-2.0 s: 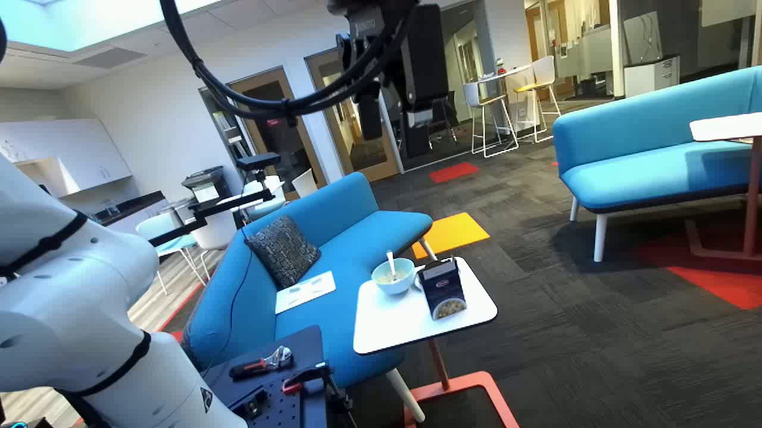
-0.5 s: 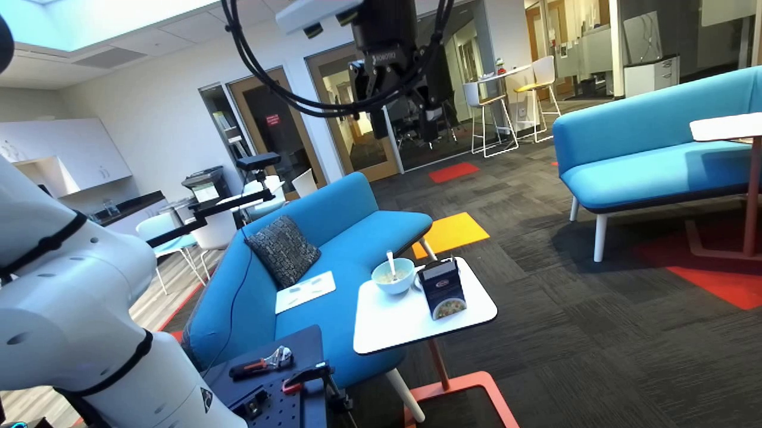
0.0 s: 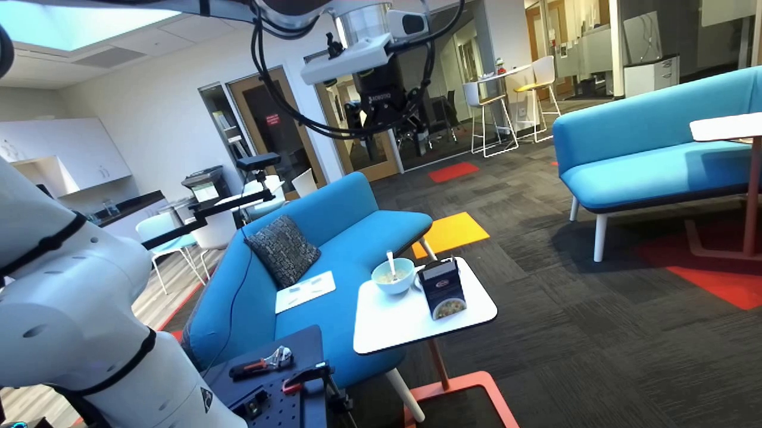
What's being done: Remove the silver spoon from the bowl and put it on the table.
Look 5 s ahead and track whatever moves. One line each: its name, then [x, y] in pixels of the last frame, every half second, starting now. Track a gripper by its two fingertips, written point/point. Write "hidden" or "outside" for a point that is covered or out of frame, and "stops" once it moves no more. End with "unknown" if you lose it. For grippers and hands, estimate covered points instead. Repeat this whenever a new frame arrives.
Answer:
gripper: [421, 155]/[378, 159] [429, 153]/[385, 157] [439, 183]/[398, 187] [430, 206]/[394, 208] [395, 210]/[365, 213] [388, 215]/[359, 217] [398, 227]/[371, 231] [405, 237]/[382, 247] [401, 253]/[377, 261] [400, 258]/[376, 264] [401, 260]/[377, 265]

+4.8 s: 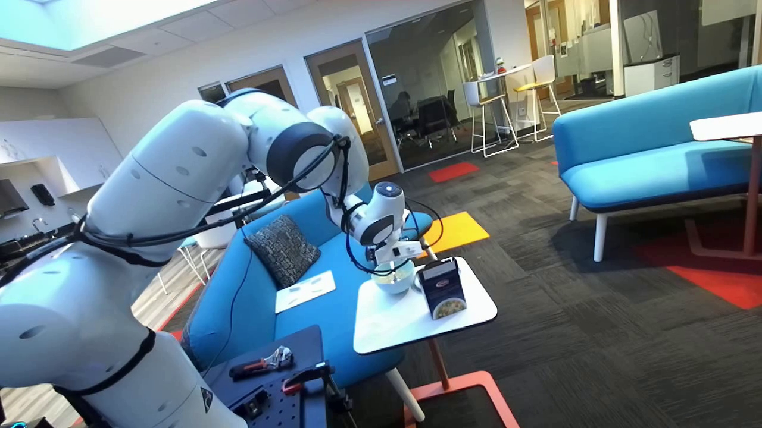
gripper: [401, 258]/[377, 264] [402, 262]/[378, 266] [401, 263]/[378, 267] [397, 267]/[378, 270] [391, 271]/[385, 271] [393, 266]/[390, 266] [396, 255]/[393, 255] [388, 247]/[386, 247] [375, 239]/[373, 240] [371, 238]/[368, 239] [372, 234]/[369, 235]

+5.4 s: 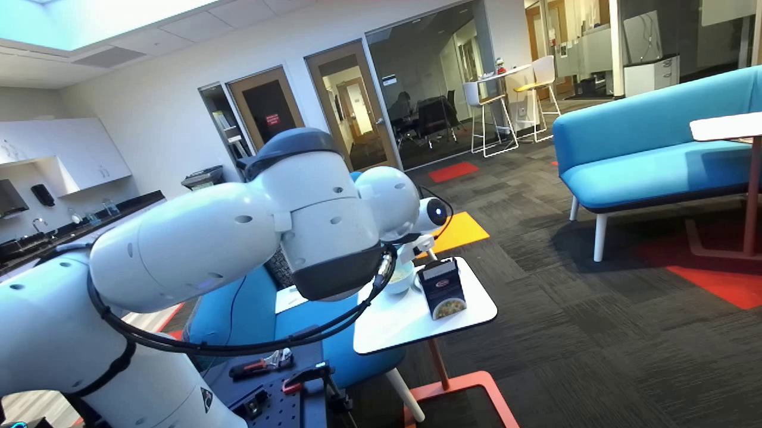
silver spoon: hidden [392, 256] [390, 262] [387, 270] [388, 283] [389, 297] [391, 304] [395, 307] [394, 310] stops
gripper: [379, 236]/[377, 238] [382, 244]/[380, 245] [385, 253]/[383, 254] [384, 261]/[381, 262] [388, 277]/[385, 277] [391, 293]/[388, 293] [396, 299]/[393, 300] [403, 300]/[401, 301] [401, 305]/[398, 305] stops

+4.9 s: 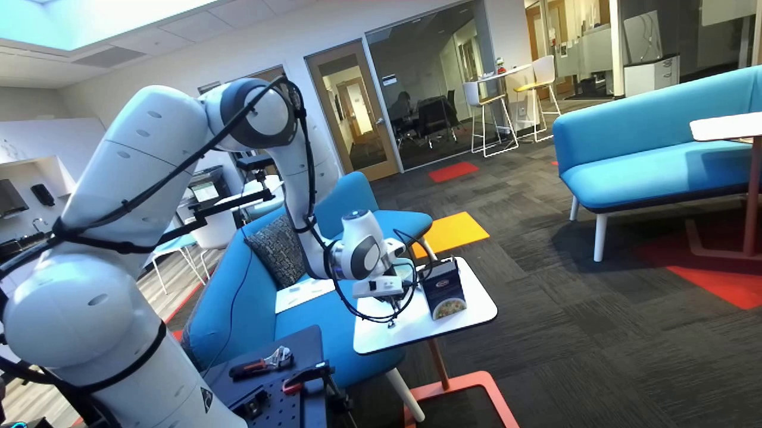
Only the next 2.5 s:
gripper: [399, 306]/[396, 307] [411, 302]/[393, 304] [410, 289]/[383, 293] [401, 275]/[373, 279] [396, 261]/[368, 266] [408, 236]/[380, 244]

